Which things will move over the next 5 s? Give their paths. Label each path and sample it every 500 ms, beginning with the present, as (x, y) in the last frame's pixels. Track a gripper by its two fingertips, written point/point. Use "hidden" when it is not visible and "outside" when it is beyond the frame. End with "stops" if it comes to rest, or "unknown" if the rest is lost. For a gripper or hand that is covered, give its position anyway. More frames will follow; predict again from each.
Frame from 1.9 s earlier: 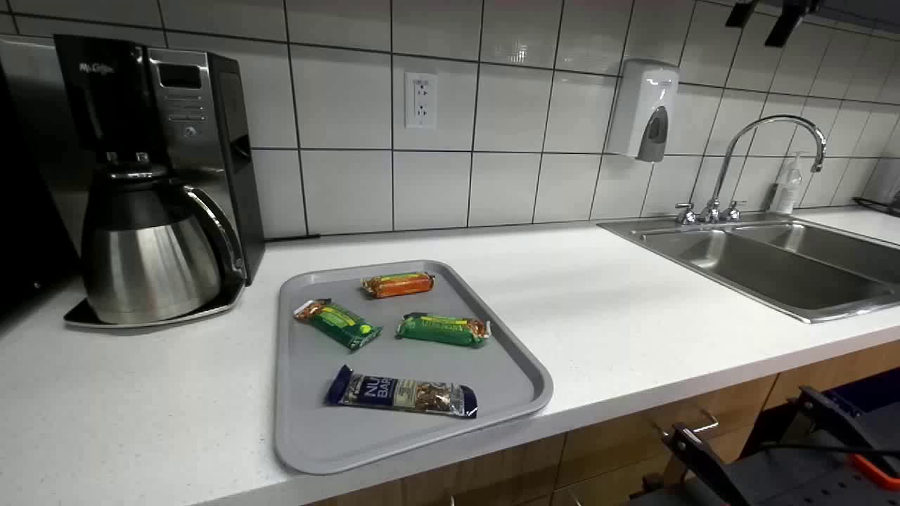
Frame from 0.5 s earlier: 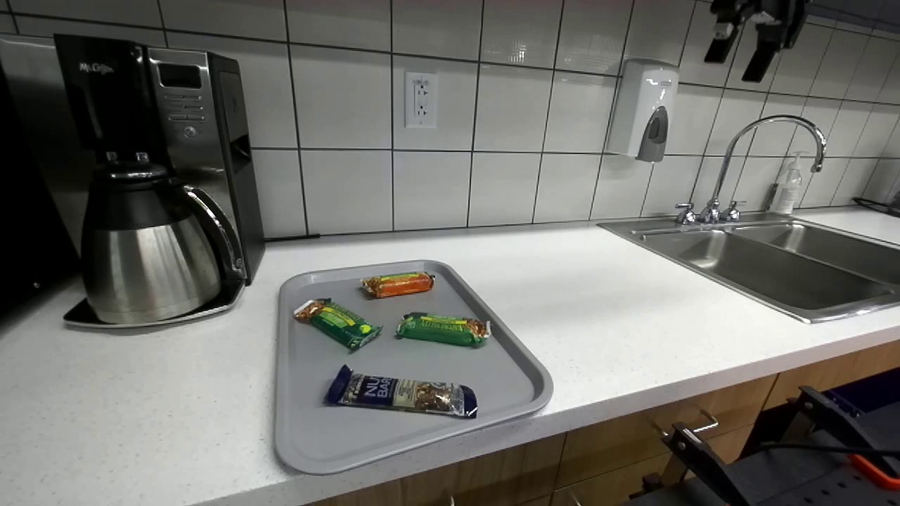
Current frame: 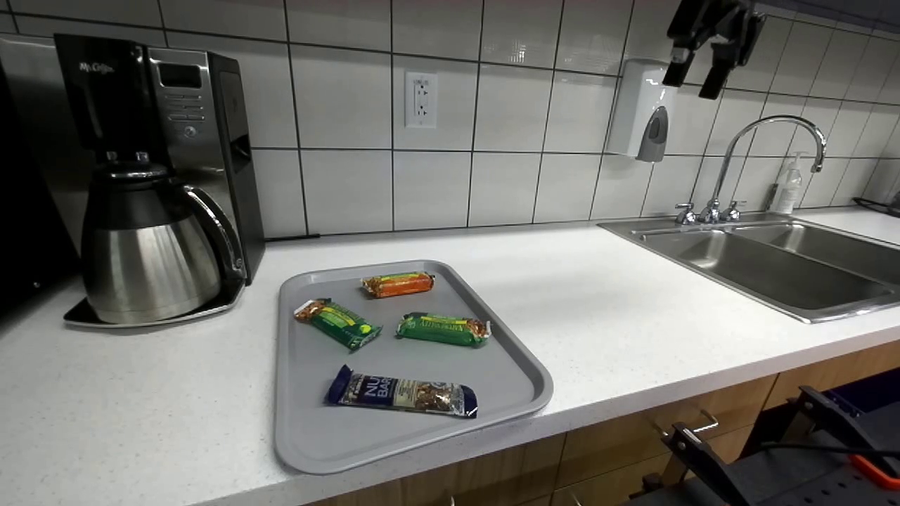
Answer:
gripper: (704, 97)/(674, 87) (658, 109)/(624, 104) (619, 124)/(581, 122) (583, 154)/(541, 155) (561, 175)/(519, 178) (548, 178)/(506, 181) (480, 205)/(433, 210) (473, 218)/(426, 224) stops

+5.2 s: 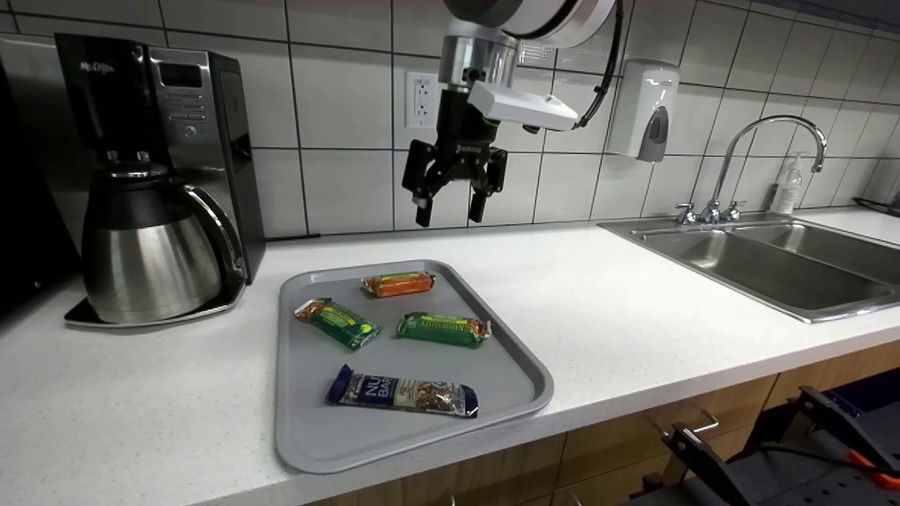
gripper: (471, 220)/(425, 225) (460, 223)/(419, 232) (440, 236)/(399, 246) (424, 241)/(382, 250) (402, 247)/(360, 256) (376, 253)/(332, 264) (361, 268)/(317, 283) (353, 275)/(312, 295) (350, 282)/(307, 307) (351, 296)/(305, 323) (353, 297)/(305, 323)

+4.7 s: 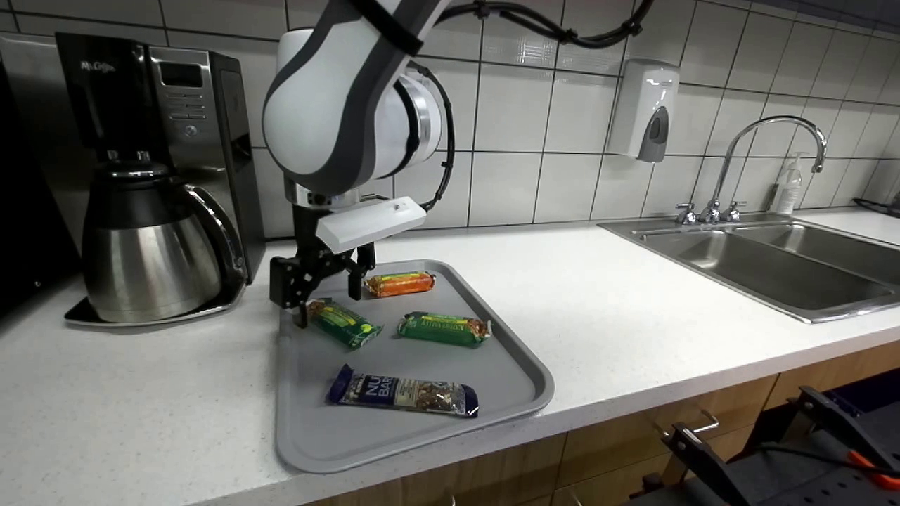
green granola bar: (337, 323) (337, 323) (337, 323) (334, 322) (333, 316) (340, 292) (358, 276) (384, 266) (411, 259) (438, 252) (465, 255)
gripper: (351, 298)/(304, 324) (352, 299)/(304, 326) (350, 308)/(302, 336) (337, 321)/(315, 334) (337, 311)/(315, 323) (343, 289)/(321, 299) (360, 271)/(340, 280) (387, 263)/(368, 270) (411, 256)/(394, 263) (438, 249)/(422, 256) (467, 252)/(450, 259)

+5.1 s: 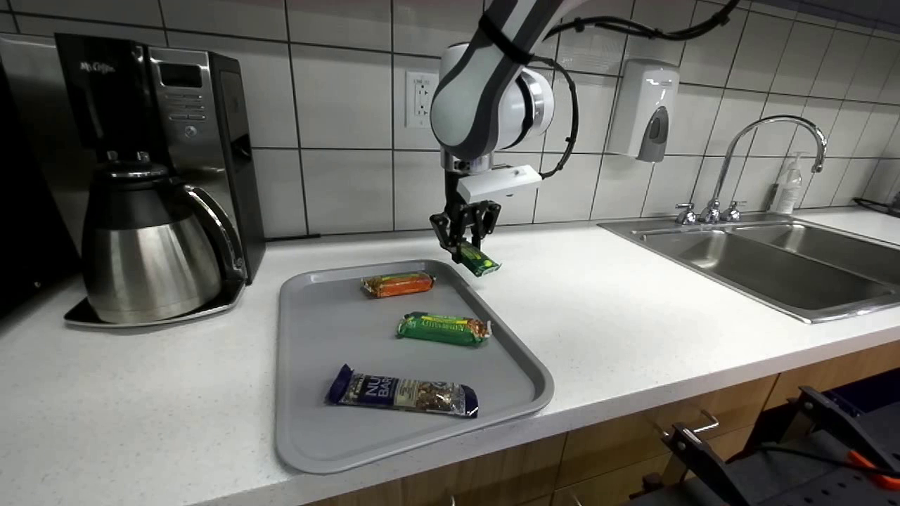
green granola bar: (472, 257) (495, 264) (513, 271) stops
gripper: (474, 255)/(458, 261) (499, 261)/(483, 268) (516, 268)/(500, 275) (525, 264)/(494, 275) (522, 251)/(485, 263) (506, 246)/(465, 254) (491, 240)/(447, 245) (471, 244)/(419, 245) (459, 250)/(405, 248) stops

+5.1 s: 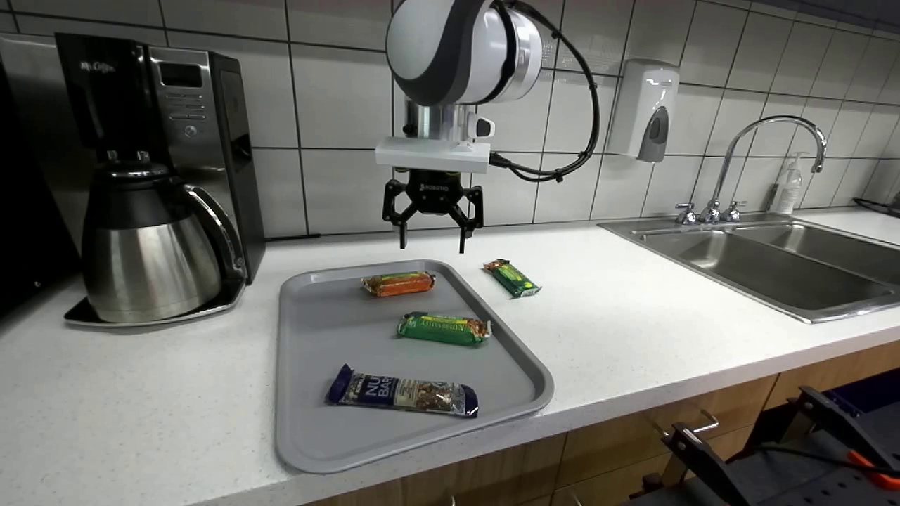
gripper: (459, 250)/(406, 248) (464, 251)/(411, 248) (466, 252)/(416, 246) (456, 262)/(412, 251) (449, 268)/(412, 254) (442, 270)/(408, 256) (433, 277)/(401, 263) (431, 285)/(399, 270) (430, 289)/(399, 275) (420, 291)/(406, 284) (417, 286)/(403, 280)

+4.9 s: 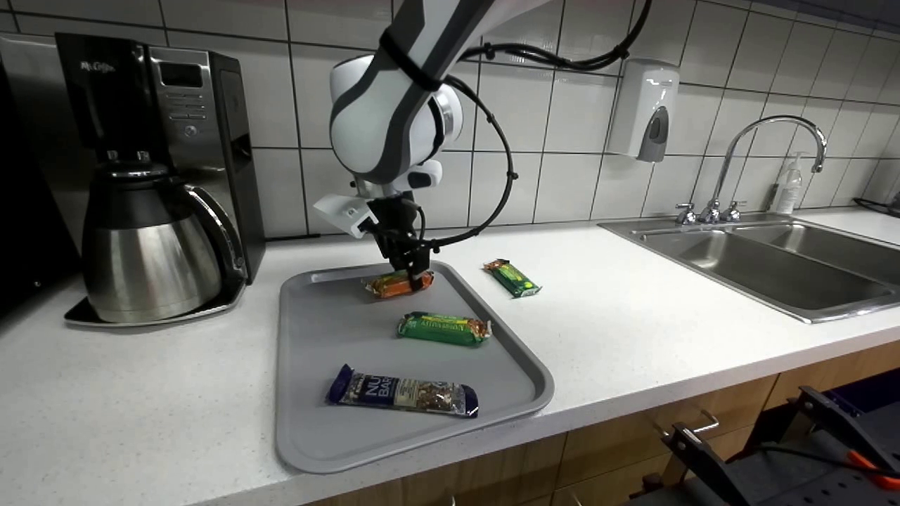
orange granola bar: (399, 284) (409, 271) (418, 259) (441, 244) (463, 235) (482, 234) (497, 235) (509, 237) (526, 240) (540, 251) (550, 259)
gripper: (418, 288)/(404, 281) (420, 278)/(407, 271) (434, 265)/(421, 258) (456, 246)/(445, 239) (481, 241)/(470, 234) (503, 239)/(492, 232) (511, 242)/(500, 234) (524, 242)/(514, 235) (541, 245)/(531, 238) (553, 260)/(543, 253) (568, 265)/(558, 257)

